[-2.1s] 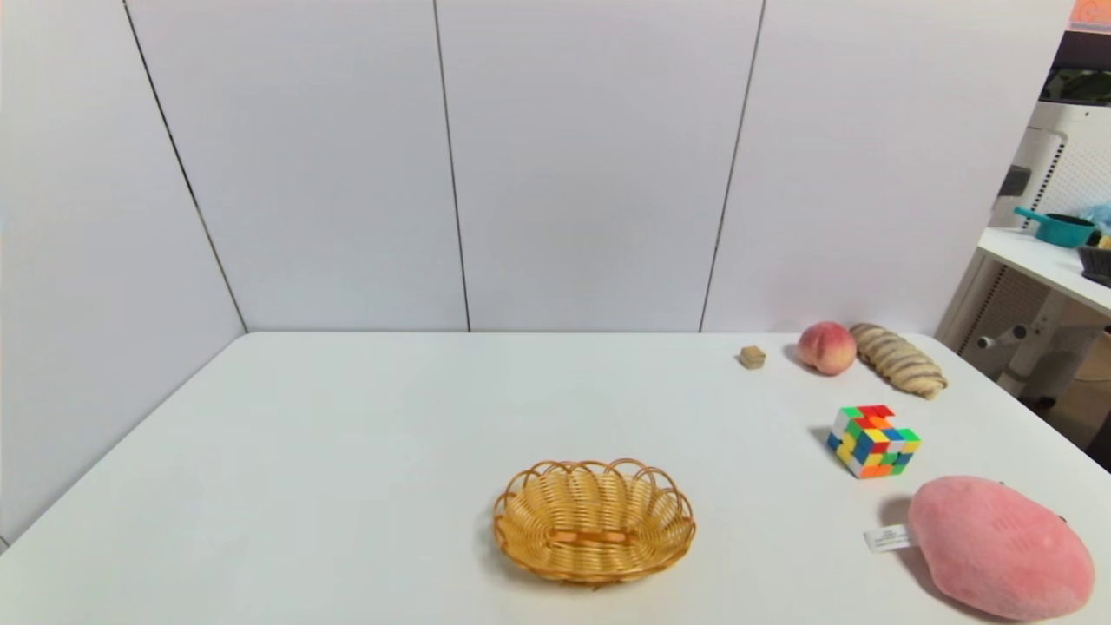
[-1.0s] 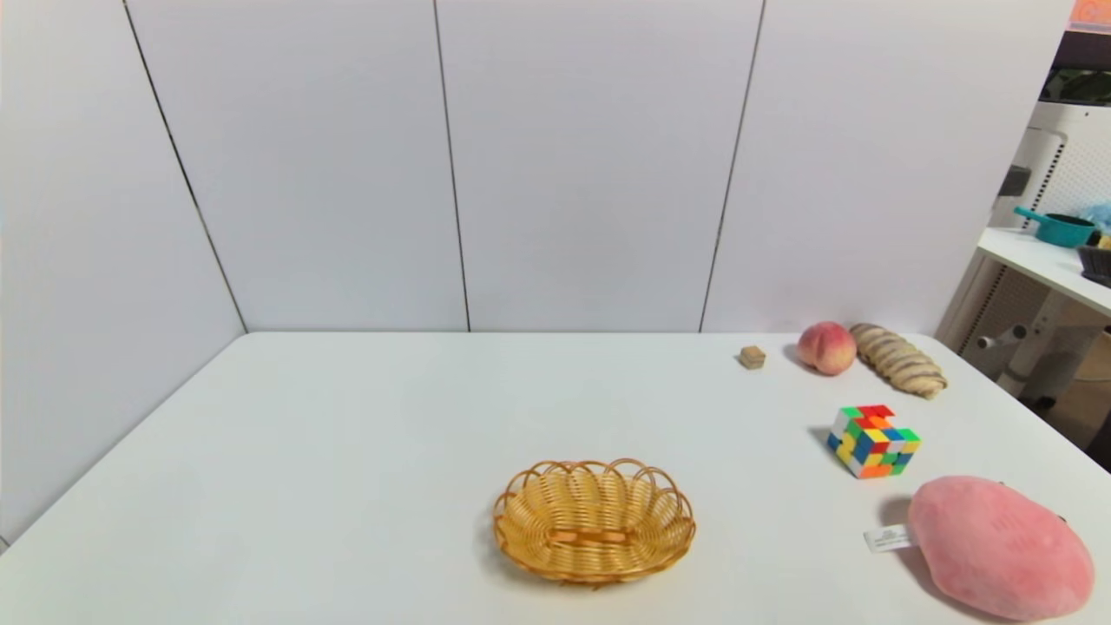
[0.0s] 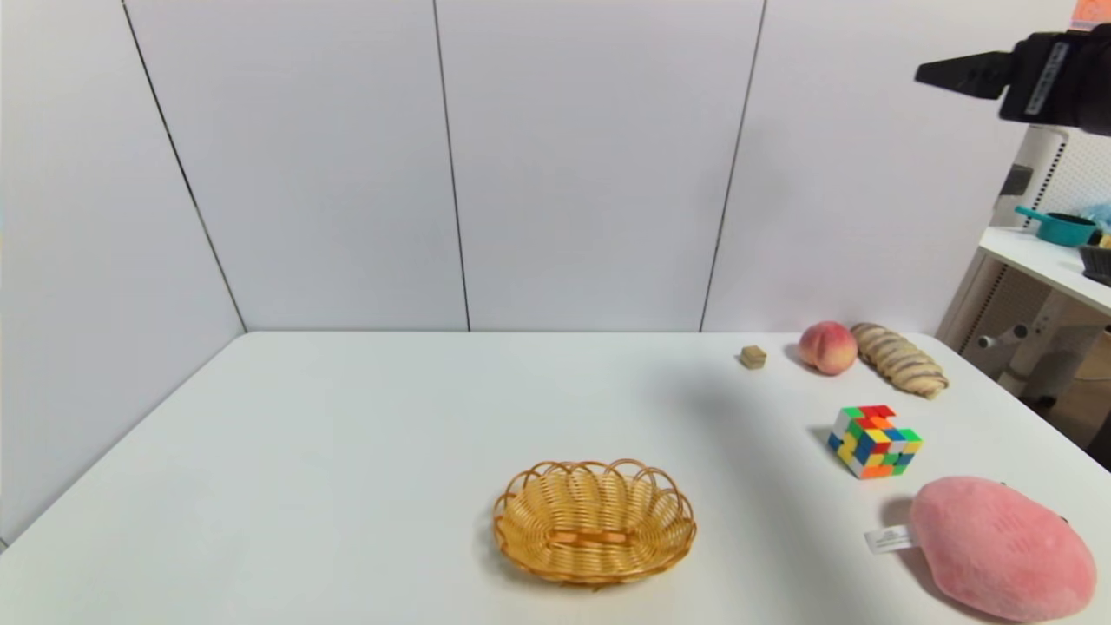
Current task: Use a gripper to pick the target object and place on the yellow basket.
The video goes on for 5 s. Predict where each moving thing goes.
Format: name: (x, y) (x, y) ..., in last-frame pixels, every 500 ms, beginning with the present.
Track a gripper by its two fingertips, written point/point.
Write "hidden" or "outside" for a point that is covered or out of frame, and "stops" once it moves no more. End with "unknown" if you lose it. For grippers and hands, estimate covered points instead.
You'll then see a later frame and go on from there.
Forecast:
small wooden block: (752, 356) (752, 356) (752, 356) (752, 356) (752, 356) (752, 356) (752, 356) (752, 356) (753, 356) (754, 347) (735, 327)
black robot gripper: (917, 75)/(989, 80) (775, 189)/(845, 186) (733, 268)/(794, 259) (724, 322)/(781, 312) (720, 342)/(776, 333) (721, 351)/(777, 342) (722, 357)/(778, 346) (725, 357)/(775, 348) (735, 356)/(768, 350) (742, 347)/(765, 341) (720, 329)/(746, 322)

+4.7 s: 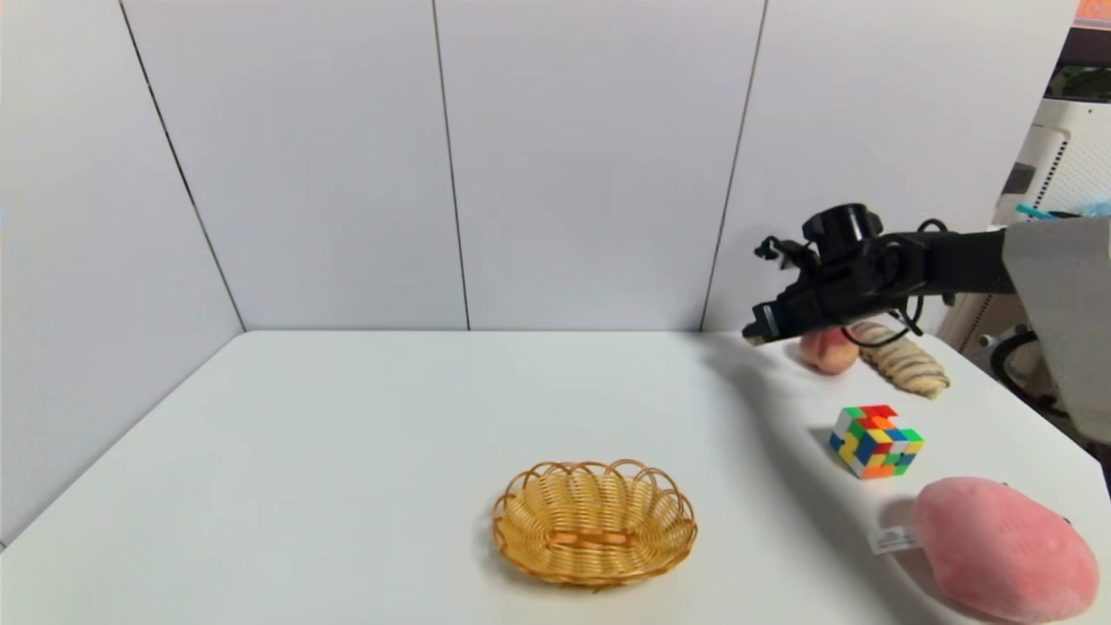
small wooden block: (755, 333) (718, 332) (687, 469) (666, 519) (611, 519) (578, 519) stops
black robot gripper: (743, 333)/(766, 328) (700, 336)/(728, 326) (660, 479)/(691, 451) (638, 533)/(669, 496) (599, 531)/(628, 484) (604, 515)/(639, 456) (759, 445)/(806, 384) (919, 388)/(982, 324) (1090, 535)/(1109, 451) outside outside

